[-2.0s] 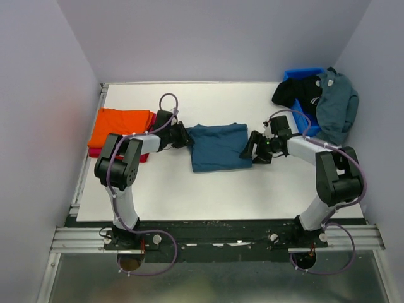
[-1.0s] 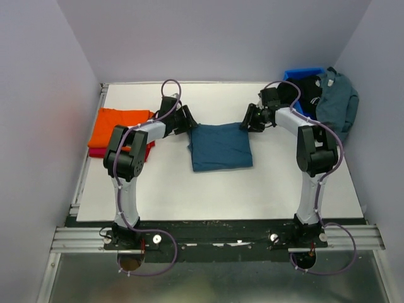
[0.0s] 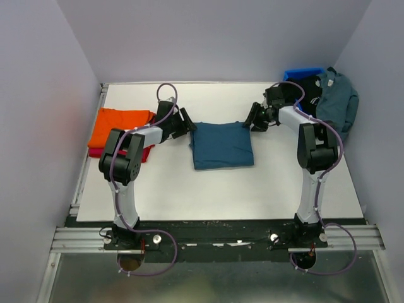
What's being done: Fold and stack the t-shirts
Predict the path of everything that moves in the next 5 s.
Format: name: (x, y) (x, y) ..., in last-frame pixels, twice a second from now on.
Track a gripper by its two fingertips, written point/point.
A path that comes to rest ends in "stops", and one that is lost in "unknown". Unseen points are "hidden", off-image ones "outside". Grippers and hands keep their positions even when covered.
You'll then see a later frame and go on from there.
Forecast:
robot's left gripper: (185, 132)/(196, 127) (190, 129)/(198, 125) (170, 132)/(183, 128) (157, 135)/(166, 136) (152, 137)/(156, 138) (152, 138)/(152, 138) (169, 134)/(169, 134) (162, 137)/(166, 139) (150, 138)/(155, 139) (153, 137)/(157, 139) (147, 137)/(151, 139)

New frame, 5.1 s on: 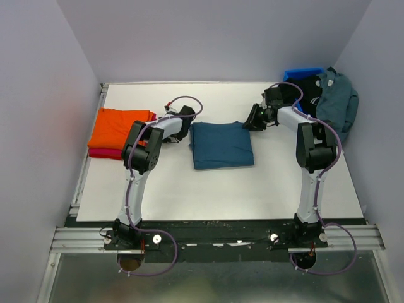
folded teal t-shirt: (222, 146) (222, 146) (222, 146) (222, 145) (223, 145) (229, 143) (235, 141) stops
folded orange t-shirt: (121, 129) (122, 129) (133, 128) (145, 128) (156, 127) (159, 127) (163, 127) stops
folded red t-shirt: (121, 136) (122, 136) (133, 136) (145, 135) (156, 135) (159, 135) (163, 134) stops
robot's left gripper: (148, 139)/(148, 139) (154, 140)/(154, 140) (165, 139)/(165, 139) (178, 136)/(178, 136) (187, 135)/(187, 135) (195, 134)/(199, 134) (200, 131)/(208, 131) (202, 123)/(219, 121) (205, 122)/(219, 117) (214, 121)/(217, 120) (216, 118)/(216, 118)
robot's right gripper: (243, 127)/(247, 130) (243, 127)/(247, 130) (243, 127)/(247, 130) (242, 127)/(247, 129) (247, 128)/(247, 128) (256, 129)/(256, 129) (263, 128)/(263, 128) (265, 128)/(265, 128) (265, 128)/(265, 128) (261, 127)/(267, 130) (261, 126)/(264, 128)

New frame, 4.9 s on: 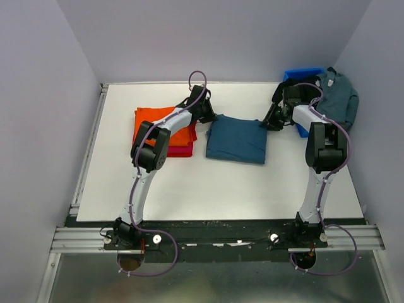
folded teal t-shirt: (236, 139) (238, 137) (233, 131) (206, 126) (170, 127) (162, 126) stops
robot's left gripper: (216, 119)/(216, 119) (214, 121)/(214, 121) (209, 108)/(209, 108) (171, 107)/(171, 107) (132, 111)/(132, 111) (123, 110)/(123, 110) (123, 108)/(123, 108) (124, 106)/(124, 106) (127, 103)/(127, 103) (132, 105)/(137, 103) (122, 97)/(132, 92)
robot's right gripper: (261, 125)/(266, 129) (263, 125)/(263, 125) (266, 111)/(266, 111) (237, 110)/(237, 110) (197, 109)/(197, 109) (186, 109)/(186, 109) (185, 107)/(185, 107) (184, 111)/(184, 111) (182, 105)/(182, 105) (182, 104)/(192, 104) (190, 99)/(190, 99)

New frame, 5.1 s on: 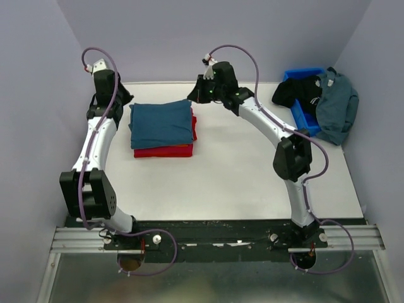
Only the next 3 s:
robot's left gripper: (126, 94)/(128, 92) (146, 107)/(146, 107) (145, 111)/(145, 111) (140, 116)/(140, 116) (143, 133)/(143, 133) (143, 120)/(143, 120) (184, 136)/(185, 135)
robot's right gripper: (187, 99)/(187, 99) (171, 108)/(171, 108) (177, 112)/(177, 112) (168, 118)/(168, 118) (166, 138)/(166, 138) (180, 128)/(180, 128) (231, 147)/(232, 146)

